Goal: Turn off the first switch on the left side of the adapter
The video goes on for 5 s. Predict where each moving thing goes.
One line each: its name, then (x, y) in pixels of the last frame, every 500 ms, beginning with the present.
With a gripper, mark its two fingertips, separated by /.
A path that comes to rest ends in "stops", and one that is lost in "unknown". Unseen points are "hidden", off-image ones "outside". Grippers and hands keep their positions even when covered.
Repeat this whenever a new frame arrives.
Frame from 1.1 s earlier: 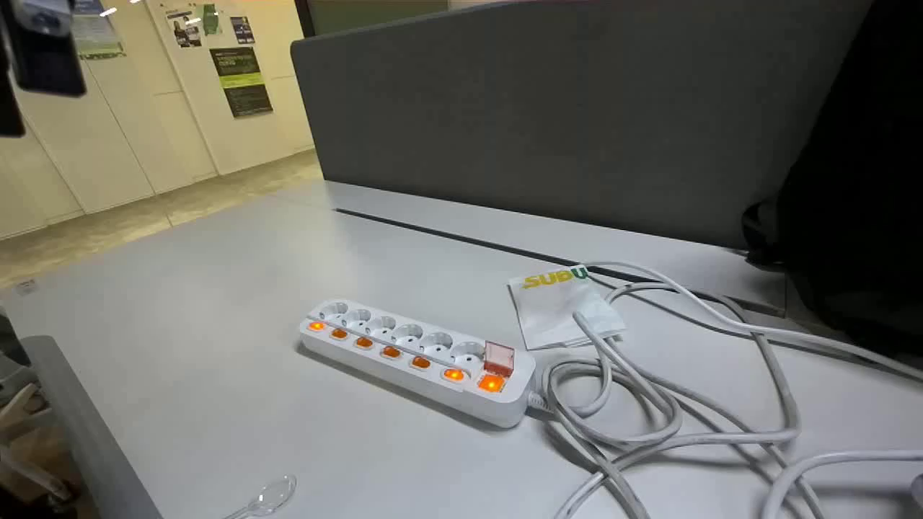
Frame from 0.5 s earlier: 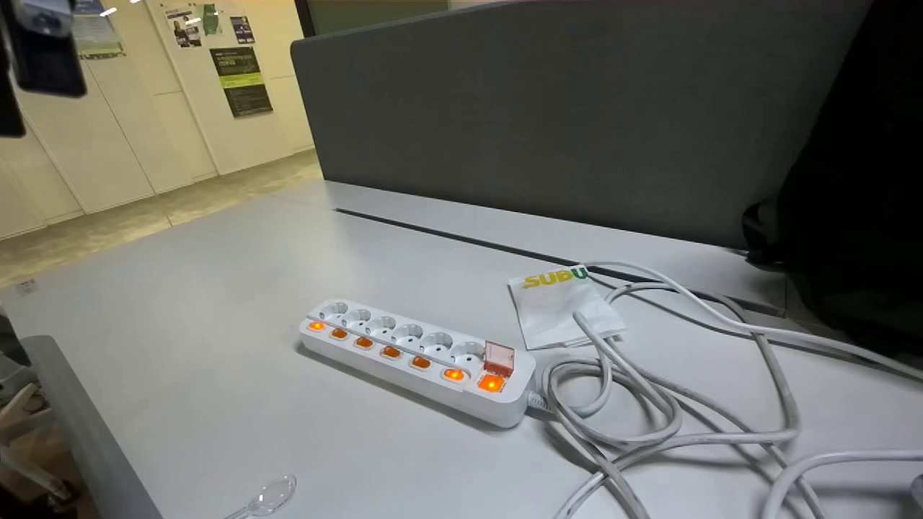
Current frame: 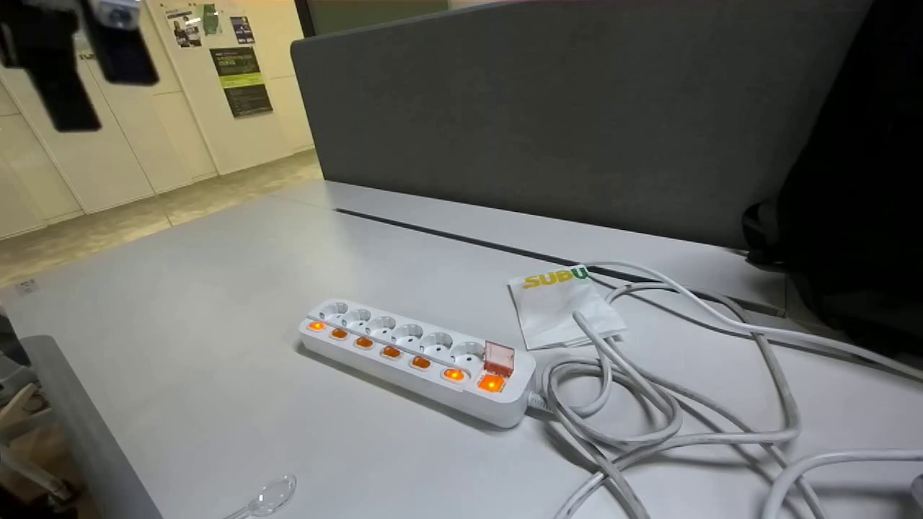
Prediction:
black two-finger robot gripper: (79, 128)/(134, 82) (243, 159)/(286, 139) (293, 235)/(311, 232) (294, 270)/(303, 268) (296, 280)/(303, 279) (301, 298)/(308, 296) (303, 308)/(310, 306) (306, 318)/(312, 317) (309, 324)/(315, 323) (313, 327)/(319, 325) (316, 329)/(323, 327)

